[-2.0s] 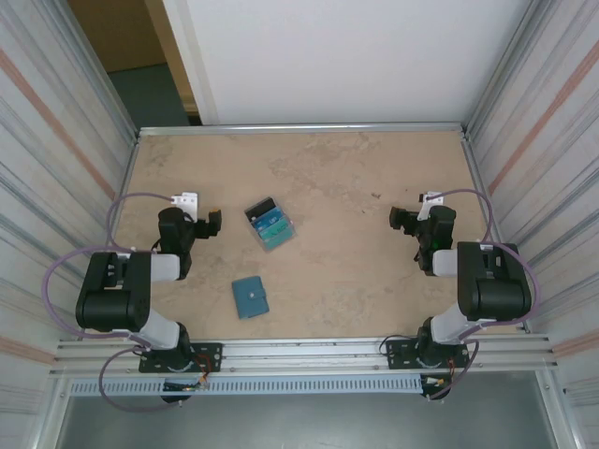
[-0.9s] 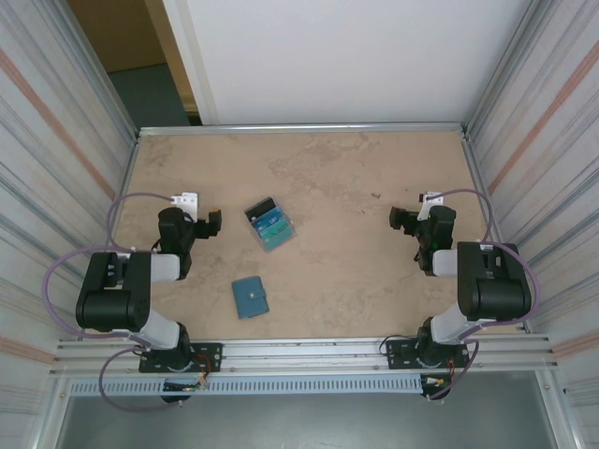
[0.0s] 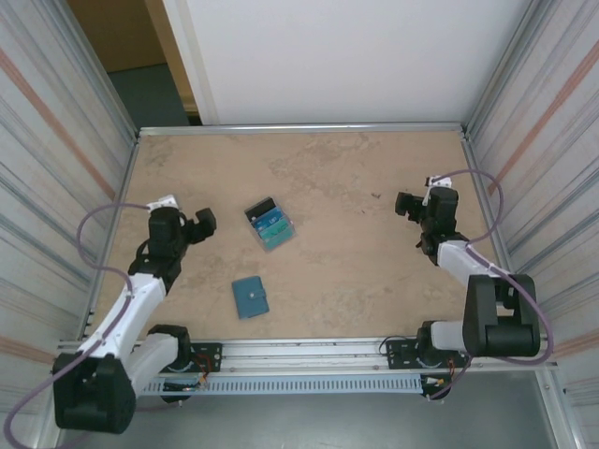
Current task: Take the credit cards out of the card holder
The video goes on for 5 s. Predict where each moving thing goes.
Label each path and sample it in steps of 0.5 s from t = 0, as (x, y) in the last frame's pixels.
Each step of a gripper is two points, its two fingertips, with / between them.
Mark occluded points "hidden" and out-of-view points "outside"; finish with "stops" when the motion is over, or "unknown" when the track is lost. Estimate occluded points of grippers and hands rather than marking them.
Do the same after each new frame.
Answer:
blue card holder: (250, 297) (250, 297) (250, 297) (250, 297) (250, 297) (251, 296) hidden (294, 256) (301, 250) (309, 242) (317, 234)
robot's left gripper: (173, 224)/(204, 212) (215, 276)/(247, 268) (226, 294)/(261, 291) (236, 296)/(270, 293) (234, 302)/(266, 299) (241, 296)/(265, 297) (258, 279)/(278, 284) (282, 262)/(299, 269) (296, 247)/(312, 255) (299, 247)/(316, 256) (287, 229)/(314, 242)
robot's right gripper: (407, 194)/(440, 200) (402, 203)/(435, 211) (397, 205)/(430, 214) (397, 210)/(429, 219) (397, 211)/(429, 221) (397, 214)/(428, 227) (377, 221)/(404, 237) (333, 231)/(352, 244) (313, 238)/(329, 245) (305, 235)/(312, 238) (318, 229)/(321, 230)

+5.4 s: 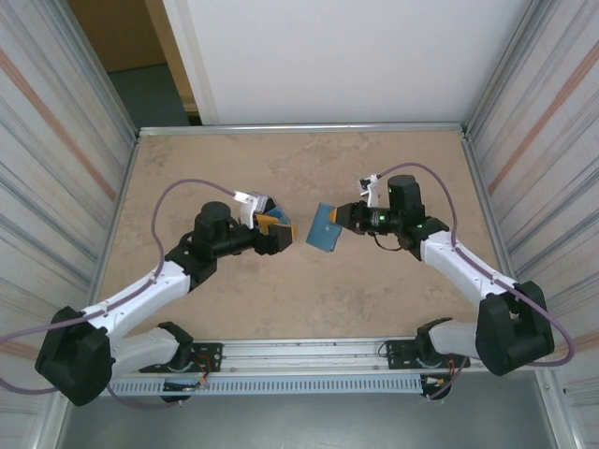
blue card holder: (324, 227) (322, 229) (321, 228) (322, 225) (315, 221) (309, 217) (306, 215) stops
robot's left gripper: (278, 220)/(296, 228) (303, 229)/(310, 236) (311, 236)/(314, 240) (313, 235)/(314, 237) (303, 229)/(306, 230) (298, 226)/(301, 227) stops
robot's right gripper: (330, 216)/(332, 217) (327, 216)/(328, 216) (325, 215)/(326, 215) (323, 212)/(328, 212) (328, 210)/(344, 211) (319, 216)/(336, 217) (305, 215)/(319, 215) (306, 214)/(318, 215) (309, 214)/(317, 215) (310, 214)/(314, 215) (316, 216)/(318, 216)

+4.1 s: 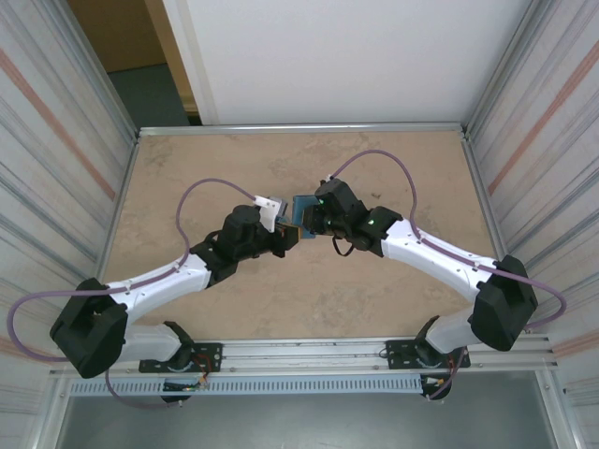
blue card holder: (305, 216) (305, 215) (304, 214) (307, 212) (309, 210) (309, 204) (308, 204) (303, 209) (298, 214) (308, 214) (321, 214)
robot's left gripper: (298, 227)/(300, 228) (298, 227)/(300, 228) (297, 226)/(300, 227) (295, 223)/(297, 224) (300, 221)/(302, 222) (301, 216)/(302, 217) (301, 216)/(302, 217) (299, 213)/(300, 214) (301, 214)/(305, 219) (308, 213)/(321, 224) (313, 212)/(333, 225)
robot's right gripper: (309, 215)/(317, 215) (310, 214)/(313, 215) (317, 217)/(319, 217) (324, 213)/(333, 215) (325, 208)/(335, 211) (325, 206)/(332, 206) (323, 206)/(328, 205) (319, 202)/(322, 200) (314, 210)/(315, 210) (323, 213)/(324, 213) (334, 217)/(335, 217)

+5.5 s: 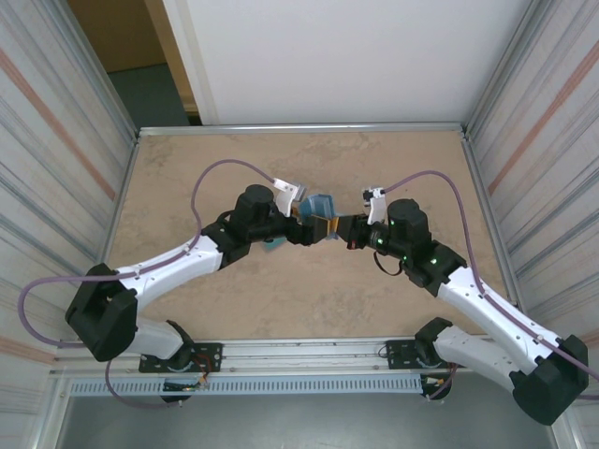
robot's left gripper: (308, 212)/(330, 222) (315, 215)/(321, 217) (315, 218)/(318, 219) (310, 216)/(312, 217) (311, 218)/(313, 218) (312, 216)/(314, 217) (314, 216)/(316, 216) (317, 217)/(318, 218) (317, 222)/(318, 222) (308, 223)/(316, 227) (310, 219)/(318, 224)
robot's right gripper: (335, 219)/(336, 219) (337, 218)/(338, 218) (328, 217)/(343, 215) (319, 229)/(345, 221) (316, 231)/(340, 223) (321, 224)/(343, 217) (319, 226)/(341, 217) (325, 223)/(344, 217) (345, 215)/(346, 215) (351, 214)/(352, 214) (351, 213)/(353, 213)

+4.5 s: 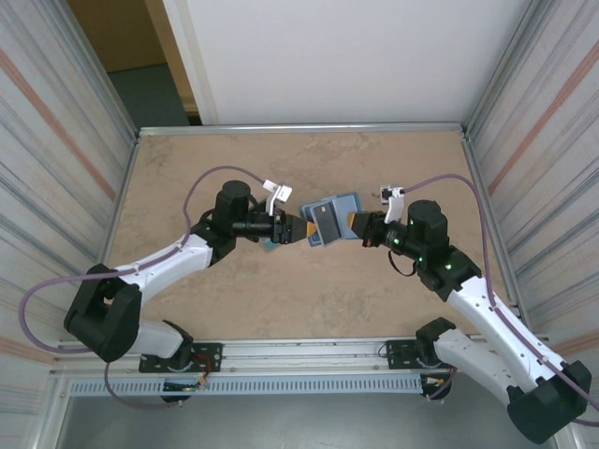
blue card holder: (331, 219) (328, 220) (325, 222) (322, 224) (318, 239) (324, 263) (326, 258) (327, 251) (326, 247) (326, 248) (332, 262)
black credit card: (326, 224) (321, 225) (316, 227) (312, 228) (305, 241) (311, 264) (314, 259) (314, 253) (315, 250) (316, 251) (319, 264)
robot's left gripper: (308, 223)/(316, 227) (310, 219)/(318, 224) (312, 221)/(317, 222) (313, 223)/(315, 223) (307, 237)/(309, 237) (312, 260)/(315, 260) (313, 254)/(316, 254) (314, 250)/(317, 250) (316, 246)/(318, 246) (317, 245)/(319, 245) (320, 261)/(323, 261)
robot's right gripper: (351, 214)/(352, 214) (351, 213)/(353, 213) (342, 214)/(344, 214) (336, 218)/(338, 218) (345, 217)/(370, 223) (348, 233)/(378, 239) (331, 255)/(362, 257) (348, 247)/(361, 250) (358, 238)/(359, 238) (353, 235)/(358, 239) (368, 230)/(389, 243)

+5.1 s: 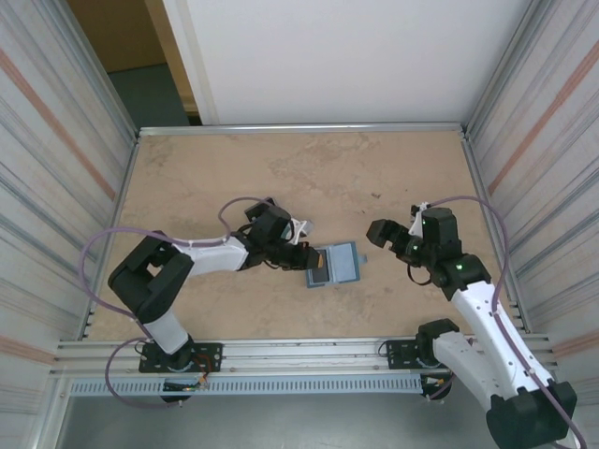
robot's left gripper: (320, 263)/(323, 263) (322, 268)/(326, 267) (311, 269)/(321, 268) (298, 259)/(316, 262) (301, 259)/(313, 261) (304, 266)/(312, 268) stops
robot's right gripper: (371, 229)/(393, 242) (379, 228)/(405, 242) (390, 223)/(419, 238) (369, 230)/(395, 241) (334, 251)/(346, 254) (326, 268)/(331, 269) (330, 270)/(333, 271) (330, 270)/(332, 271) (328, 269)/(330, 270) (329, 269)/(330, 269) (336, 268)/(336, 268)

